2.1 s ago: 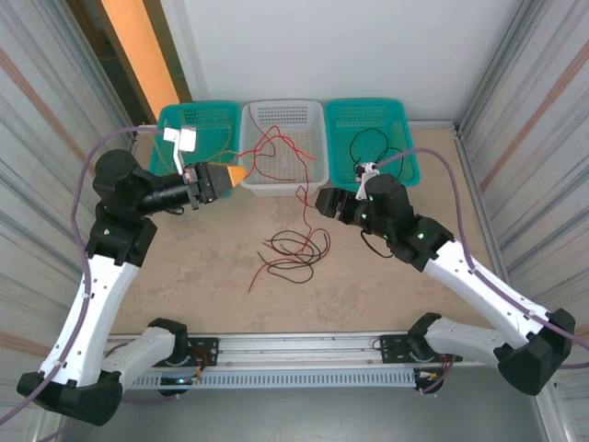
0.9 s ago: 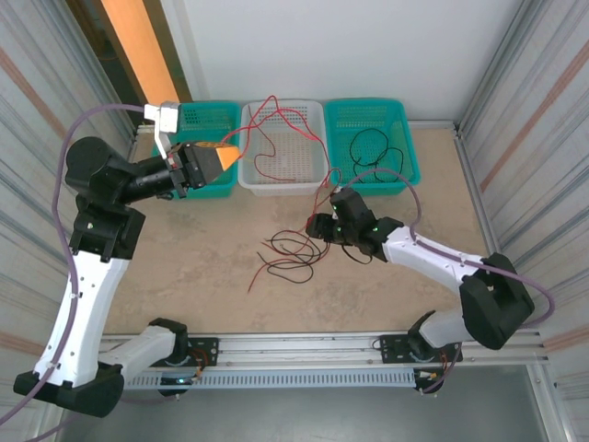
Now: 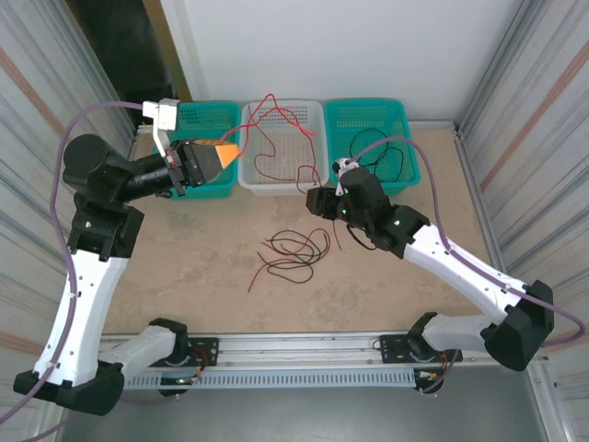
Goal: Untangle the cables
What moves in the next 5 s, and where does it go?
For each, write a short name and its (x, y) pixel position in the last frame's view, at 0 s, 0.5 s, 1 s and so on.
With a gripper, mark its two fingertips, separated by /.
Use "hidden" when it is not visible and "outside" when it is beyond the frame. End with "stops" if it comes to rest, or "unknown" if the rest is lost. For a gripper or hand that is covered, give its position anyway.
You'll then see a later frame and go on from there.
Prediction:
red cable: (267, 120) (254, 121) (232, 164) (232, 167) (244, 148) (251, 138) (262, 119) (275, 164) stops
red cable: (316, 186) (317, 190) (329, 178) (316, 137) (296, 147) stops
robot's left gripper: (236, 150)/(236, 151) (231, 149)/(231, 150) (223, 187)/(224, 187) (217, 191)/(218, 191) (221, 176)/(222, 176) (228, 167)/(229, 167) (247, 136)/(248, 136) (250, 145)/(264, 140) (231, 178)/(243, 178) (233, 221)/(244, 221) (234, 215)/(245, 216)
robot's right gripper: (311, 194)/(326, 194) (321, 196)/(322, 196) (336, 179)/(337, 179) (317, 125)/(318, 125) (302, 121)/(314, 127) (324, 179)/(340, 183) (338, 222)/(356, 225) (335, 226)/(353, 228) (316, 235)/(333, 237) (304, 236)/(314, 238) (305, 230)/(305, 230)

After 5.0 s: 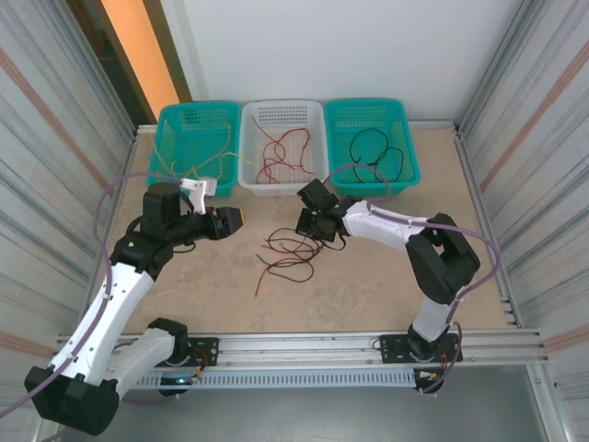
red cable: (291, 256) (289, 215) (291, 208) (293, 207) (292, 208) (293, 206) (285, 151) (278, 146) stops
black cable: (294, 247) (270, 233) stops
black cable: (290, 263) (284, 249) stops
robot's left gripper: (234, 215)/(245, 216) (267, 220)/(278, 232) (289, 217)/(297, 228) (287, 212)/(294, 221) (291, 214)/(294, 218) (292, 212)/(293, 213) (297, 134)/(297, 134) (285, 118)/(300, 122) (257, 145)/(275, 150) (229, 228)/(245, 230) (232, 239)/(247, 238)
robot's right gripper: (305, 230)/(305, 230) (295, 196)/(295, 196) (296, 193)/(296, 193) (296, 194)/(296, 194) (295, 193)/(295, 193) (294, 191)/(306, 189) (354, 186)/(383, 194) (351, 200)/(378, 207) (322, 212)/(347, 216) (289, 233)/(300, 233) (281, 232)/(288, 232)

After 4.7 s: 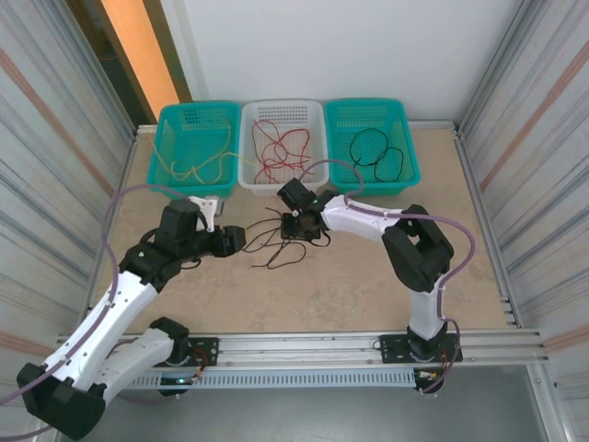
black cable: (266, 232) (266, 232) (266, 231) (262, 226) (271, 215) (308, 183) (335, 175) (361, 168) (368, 166) stops
black cable: (283, 247) (283, 247) (285, 246) (279, 254) (259, 324) stops
robot's left gripper: (230, 234)/(245, 235) (232, 238)/(247, 238) (232, 238)/(247, 238) (238, 235)/(256, 235) (244, 228)/(261, 227) (245, 233)/(259, 232) (241, 255)/(256, 255) (242, 269)/(258, 271) (251, 300)/(267, 306) (265, 304)/(281, 311) (228, 254)/(243, 252)
robot's right gripper: (287, 234)/(296, 235) (281, 231)/(288, 231) (287, 234)/(287, 234) (275, 216)/(275, 216) (278, 201)/(278, 201) (334, 160)/(334, 160) (391, 112)/(391, 112) (396, 96)/(408, 104) (367, 153)/(384, 162) (361, 187)/(378, 194) (304, 247)/(319, 246)

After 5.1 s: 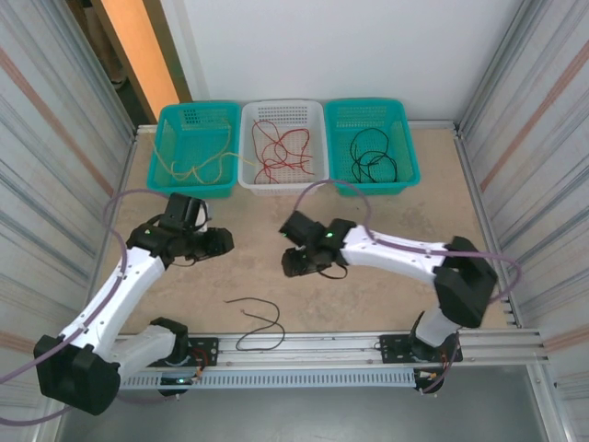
black cable: (259, 324) (259, 324) (259, 324) (263, 295) (261, 223) (256, 186) (259, 188) (277, 180) (321, 147) (348, 115) (359, 105)
robot's left gripper: (218, 248)/(232, 244) (215, 238)/(228, 233) (208, 237)/(222, 232) (211, 237)/(225, 232) (223, 226)/(238, 223) (249, 228)/(263, 233) (228, 217)/(246, 222) (226, 222)/(246, 225) (219, 237)/(246, 238) (205, 235)/(235, 236) (189, 228)/(223, 225)
robot's right gripper: (290, 267)/(304, 264) (275, 300)/(284, 295) (272, 310)/(280, 305) (281, 291)/(281, 291) (285, 192)/(285, 192) (279, 172)/(279, 172) (278, 169)/(278, 169) (296, 156)/(296, 156) (354, 119)/(354, 119) (383, 99)/(383, 99) (385, 84)/(385, 85)

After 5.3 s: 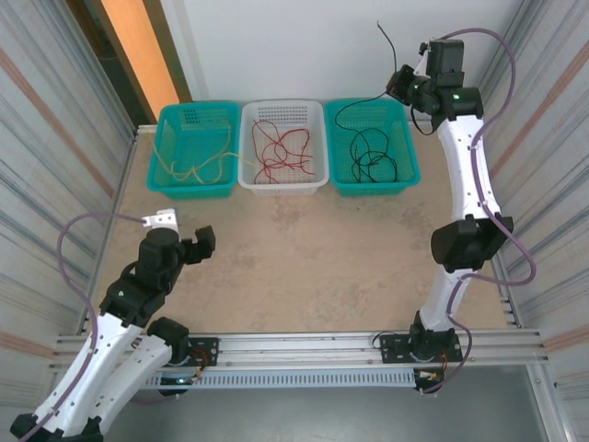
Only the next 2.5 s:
black cable: (369, 100) (366, 126) (362, 152) stops
robot's left gripper: (171, 234)/(207, 229) (171, 231)/(207, 227) (165, 213)/(201, 209) (161, 220)/(193, 215) (176, 208)/(207, 207) (175, 208)/(206, 207)
robot's right gripper: (392, 84)/(392, 84) (379, 96)/(406, 111) (393, 140)/(424, 152) (421, 202)/(452, 216) (401, 206)/(431, 213) (399, 203)/(429, 209)

